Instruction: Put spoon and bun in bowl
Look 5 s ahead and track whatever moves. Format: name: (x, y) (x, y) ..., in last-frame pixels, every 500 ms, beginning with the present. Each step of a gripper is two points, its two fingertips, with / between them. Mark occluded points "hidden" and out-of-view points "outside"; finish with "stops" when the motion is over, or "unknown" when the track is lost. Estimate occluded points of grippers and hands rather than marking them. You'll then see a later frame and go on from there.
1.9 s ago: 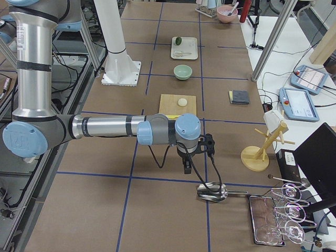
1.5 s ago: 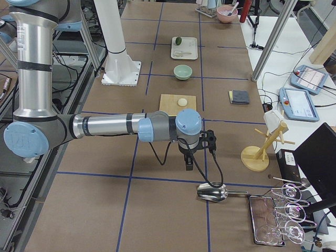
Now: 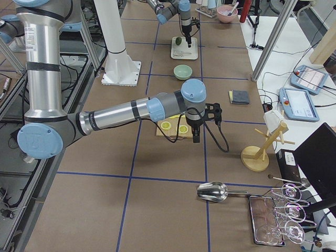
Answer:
white spoon: (182, 54) (182, 54) (182, 53) (183, 51) (184, 49) (188, 45) (192, 45) (194, 46) (195, 48) (196, 49) hidden
robot's left gripper: (186, 43)/(188, 48) (184, 48)/(186, 54) (184, 51)/(185, 56) (184, 54)/(185, 55) (185, 52)/(186, 53) (190, 44)/(191, 45) (193, 44)/(194, 45) (196, 47)/(197, 48) (197, 49)/(198, 50) (198, 49)/(199, 50) (198, 56)/(199, 57)
robot's right gripper: (195, 122)/(196, 139) (197, 110)/(197, 126) (197, 107)/(198, 123) (198, 104)/(198, 120) (198, 100)/(198, 115) (194, 96)/(194, 110) (187, 95)/(187, 107) (185, 94)/(185, 105) (183, 94)/(183, 105) (183, 97)/(183, 105) (183, 100)/(183, 102)

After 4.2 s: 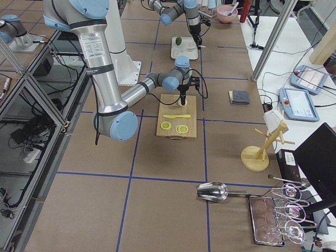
round white bun: (182, 102) (182, 102) (184, 99) (186, 97) (188, 94) (188, 87) (188, 81) (188, 76) (185, 70) (183, 71) (182, 75)
white spoon: (196, 48) (196, 49) hidden hidden hidden hidden hidden (189, 70) stops
robot's left gripper: (198, 49)/(198, 50) (198, 51)/(199, 52) (197, 59)/(198, 59) (194, 64)/(195, 65) (191, 67)/(192, 68) (188, 61)/(192, 64) (191, 48)/(194, 54) (197, 33)/(198, 40) (202, 23)/(202, 30) (205, 18)/(204, 25) (206, 11)/(204, 19)
robot's right gripper: (183, 95)/(183, 105) (183, 99)/(183, 104) (184, 99)/(184, 100) (185, 96)/(185, 97) (187, 93)/(187, 94) (188, 91)/(188, 92) (189, 83)/(189, 84) (187, 72)/(187, 73) (184, 67)/(184, 68) (183, 65)/(183, 68) (184, 58)/(184, 67)

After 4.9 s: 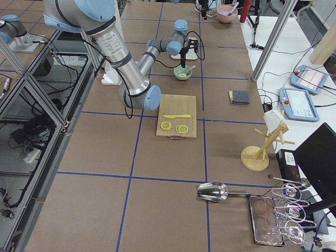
robot's left gripper: (206, 12)/(204, 20) (208, 1)/(205, 9) outside outside outside outside stops
robot's right gripper: (184, 59)/(184, 67) (187, 57)/(186, 66) (191, 64)/(192, 74) (197, 90)/(201, 102) (189, 123)/(195, 138) (184, 138)/(187, 155) (183, 142)/(186, 160) (181, 150)/(182, 168) (181, 151)/(182, 169) (181, 153)/(182, 171) (180, 155)/(182, 174)

